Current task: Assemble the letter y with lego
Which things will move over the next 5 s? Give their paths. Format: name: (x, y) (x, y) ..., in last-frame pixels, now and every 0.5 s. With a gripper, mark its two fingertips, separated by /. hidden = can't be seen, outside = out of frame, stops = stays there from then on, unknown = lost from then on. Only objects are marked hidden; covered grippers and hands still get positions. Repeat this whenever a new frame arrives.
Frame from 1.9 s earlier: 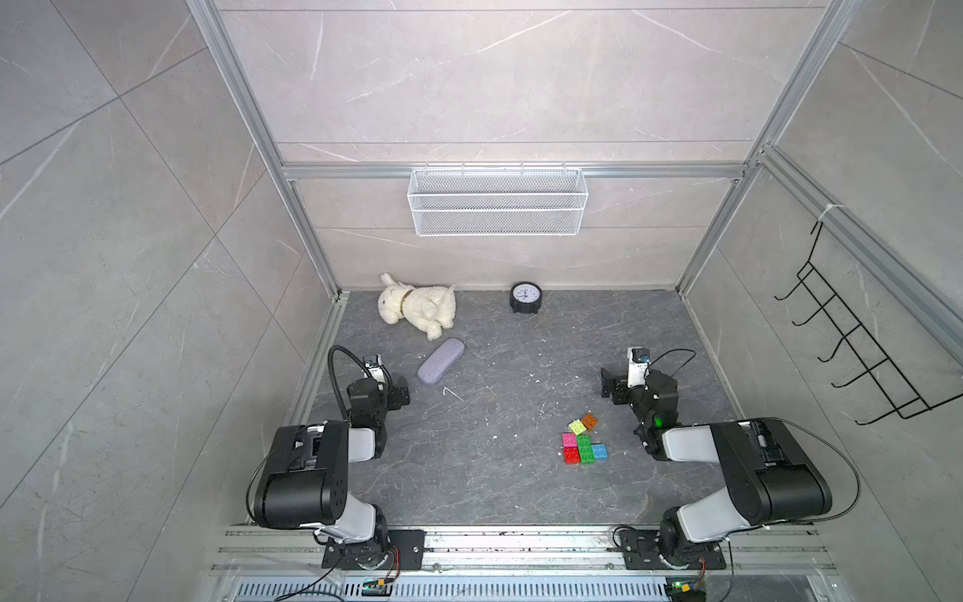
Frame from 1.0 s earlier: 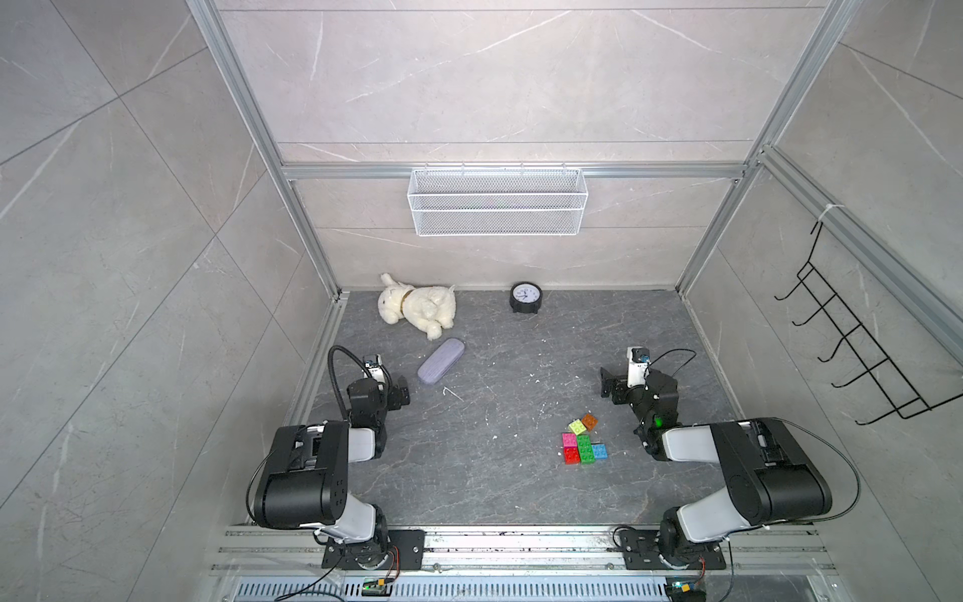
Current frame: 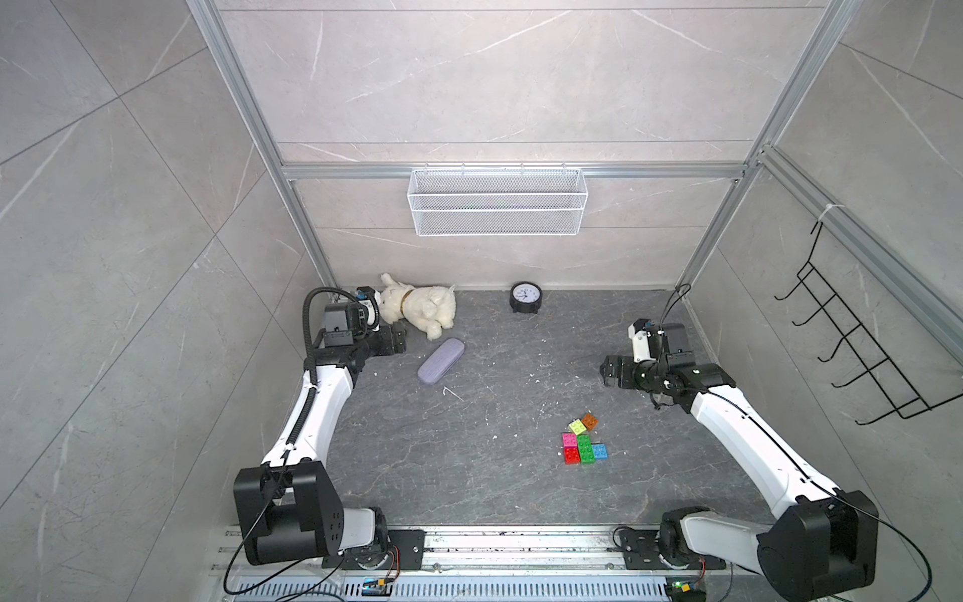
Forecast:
red lego brick: (570, 455) (570, 455) (570, 455) (552, 450) stops
orange lego brick: (588, 420) hidden hidden hidden (588, 420) (588, 420) (586, 419) (579, 417) (553, 418) (527, 419) (512, 420)
robot's left gripper: (377, 333)/(409, 331) (401, 388)/(429, 384) (401, 385)/(429, 381) (401, 385)/(428, 381) (400, 383)/(428, 379) (402, 383)/(429, 379) (403, 384)/(430, 379) (403, 385)/(430, 380) (395, 385)/(422, 378) stops
robot's right gripper: (601, 369)/(638, 372) (570, 442)/(595, 444) (559, 456)/(579, 456) (537, 448)/(555, 448) (564, 413)/(585, 418) (581, 415)/(602, 427) (575, 413)/(591, 423) (577, 411)/(591, 419) (561, 399)/(573, 402) (514, 412)/(526, 412) (503, 418)/(516, 418)

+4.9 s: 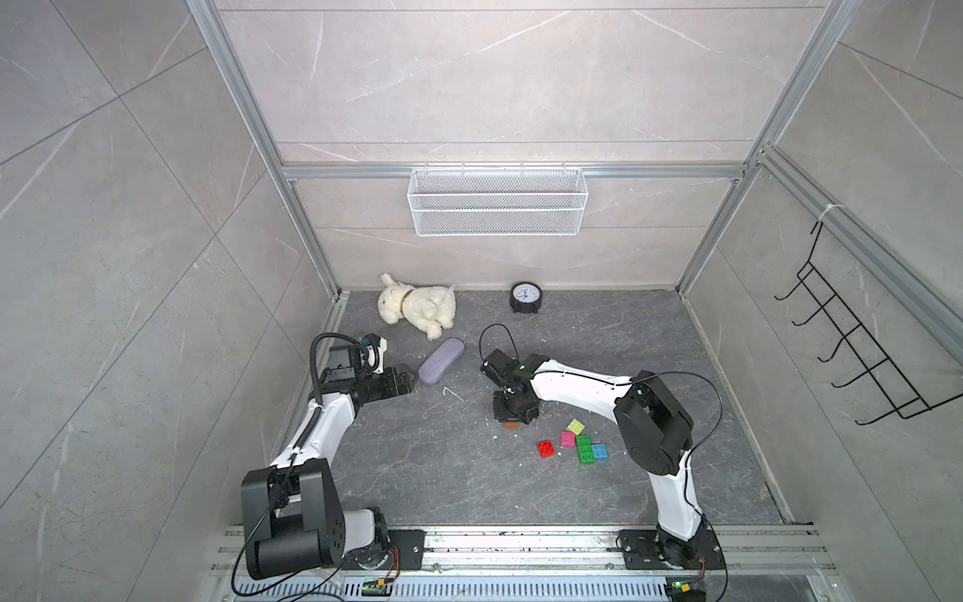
red lego brick: (545, 448) (545, 448) (545, 448) (545, 448) (545, 448) (541, 443) (535, 434) (519, 414) stops
robot's left gripper: (390, 382)/(417, 375) (390, 384)/(418, 377) (414, 389)/(438, 385) stops
robot's right gripper: (504, 418)/(516, 417) (505, 418)/(524, 419) (540, 410)/(555, 394) (559, 453)/(555, 429) (552, 458)/(544, 436) (548, 458)/(542, 443) (534, 434)/(531, 422) (523, 419)/(522, 407) stops

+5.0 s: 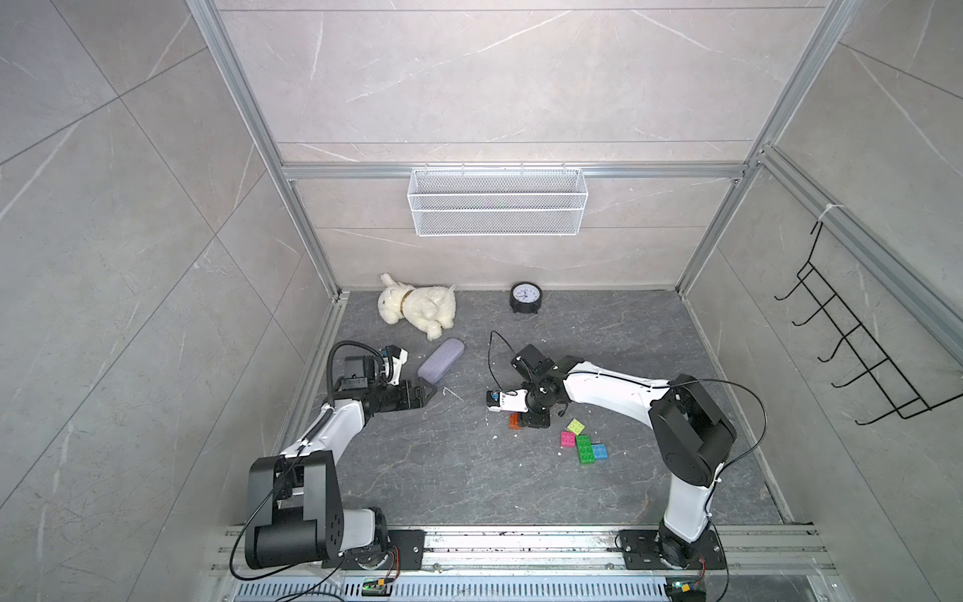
red lego brick: (519, 415) (519, 415) (519, 415) (519, 415) (524, 414) (547, 410) stops
orange lego brick: (515, 421) (515, 421) (515, 421) (515, 421) (519, 420) (542, 415) stops
robot's right gripper: (521, 425)/(521, 413) (522, 425)/(522, 413) (525, 425)/(525, 413) (523, 426)/(523, 414) (523, 425)/(523, 414) (552, 418)/(554, 406) (555, 424)/(557, 407) (570, 433)/(570, 414) (570, 450)/(569, 432) (567, 448)/(565, 433) (564, 445)/(563, 432)

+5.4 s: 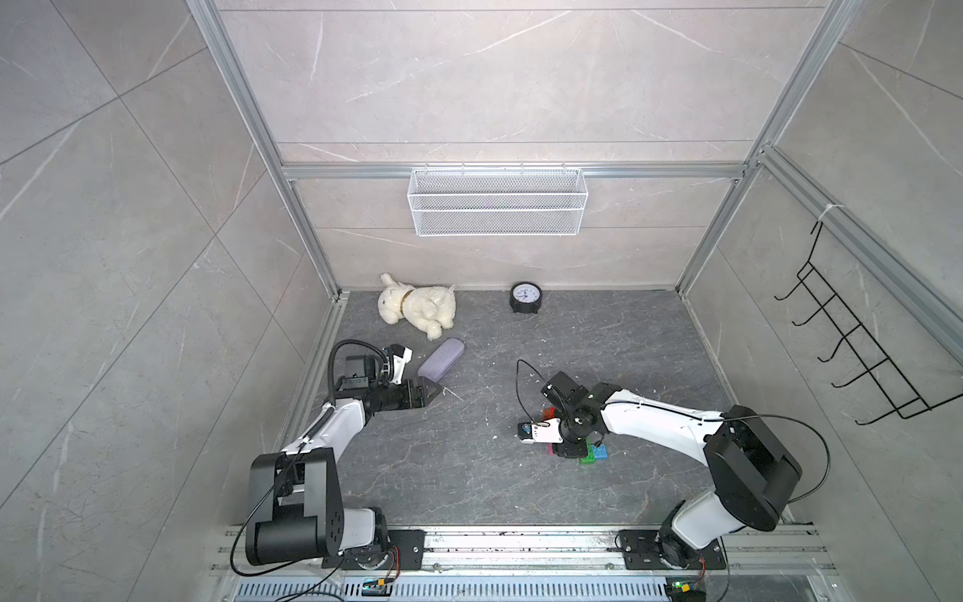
pink lego brick: (555, 445) (554, 445) (554, 445) (542, 441) (522, 435) stops
robot's right gripper: (556, 453)/(555, 439) (557, 453)/(555, 433) (554, 456)/(553, 437) (540, 445)/(540, 432) (519, 440)/(519, 427) (519, 445)/(520, 427) (544, 418)/(547, 397) (547, 427)/(550, 406) (546, 425)/(548, 409) (545, 423)/(546, 411) (534, 429)/(534, 417)

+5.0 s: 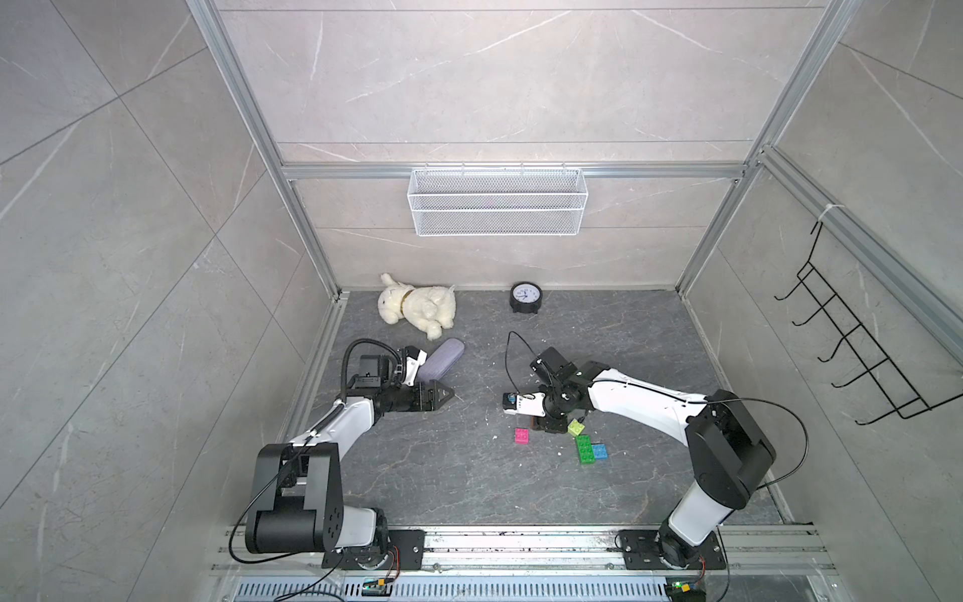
orange lego brick: (539, 423) hidden hidden hidden hidden hidden hidden hidden hidden (512, 418) (512, 418)
pink lego brick: (521, 436) (521, 436) (521, 436) (521, 436) (521, 436) (521, 436) (515, 435) (501, 429) (491, 420) (501, 418) (501, 418)
robot's right gripper: (535, 428)/(535, 416) (528, 435)/(527, 423) (525, 438)/(524, 426) (526, 438)/(525, 426) (529, 440)/(528, 428) (529, 441)/(528, 429) (529, 441)/(528, 429) (505, 430)/(505, 418) (490, 423)/(490, 404) (525, 415)/(536, 398) (575, 444)/(595, 440)

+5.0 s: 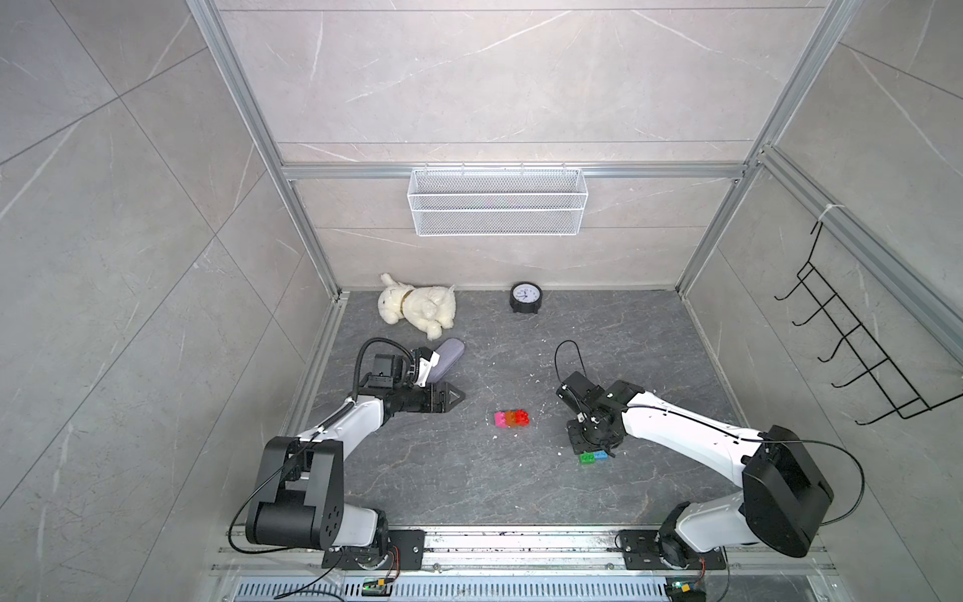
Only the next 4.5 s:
long green lego brick: (584, 448) (584, 448) (573, 444) (565, 443) (561, 449) stops
robot's right gripper: (576, 445)/(596, 441) (576, 443)/(594, 441) (571, 442)/(583, 441) (553, 435)/(560, 425) (552, 452)/(554, 440) (551, 460)/(553, 442) (566, 421)/(576, 408) (568, 428)/(582, 417) (571, 432)/(580, 424) (555, 431)/(560, 421)

